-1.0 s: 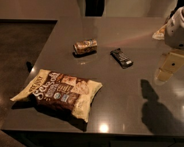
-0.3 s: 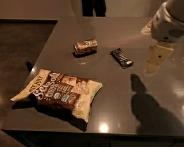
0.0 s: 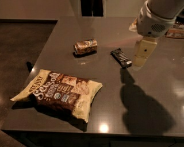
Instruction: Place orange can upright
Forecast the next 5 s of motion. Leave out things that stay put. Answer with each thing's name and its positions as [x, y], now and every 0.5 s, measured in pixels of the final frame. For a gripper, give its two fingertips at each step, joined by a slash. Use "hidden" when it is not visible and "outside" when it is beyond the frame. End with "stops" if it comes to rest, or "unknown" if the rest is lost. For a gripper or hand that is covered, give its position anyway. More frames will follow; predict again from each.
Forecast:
orange can: [85, 47] [85, 47] [85, 47] [85, 47] [85, 47] [86, 47] [86, 47] [82, 42] [75, 38] [78, 38] [81, 41]
robot gripper: [136, 69]/[130, 29] [115, 60]/[109, 27] [98, 56]/[93, 27] [89, 59]/[86, 31] [85, 59]/[84, 35] [85, 57]/[84, 39] [85, 56]/[85, 43] [79, 50]/[80, 38] [70, 43]/[73, 33] [72, 43]/[75, 33] [73, 44]/[77, 34]

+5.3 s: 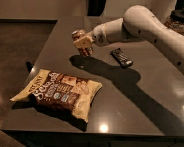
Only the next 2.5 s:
robot gripper: [75, 44]/[78, 35] [75, 41]/[78, 33] [74, 40]/[77, 33] [73, 42]/[76, 34] [74, 44]/[78, 36] [70, 49]/[90, 36]

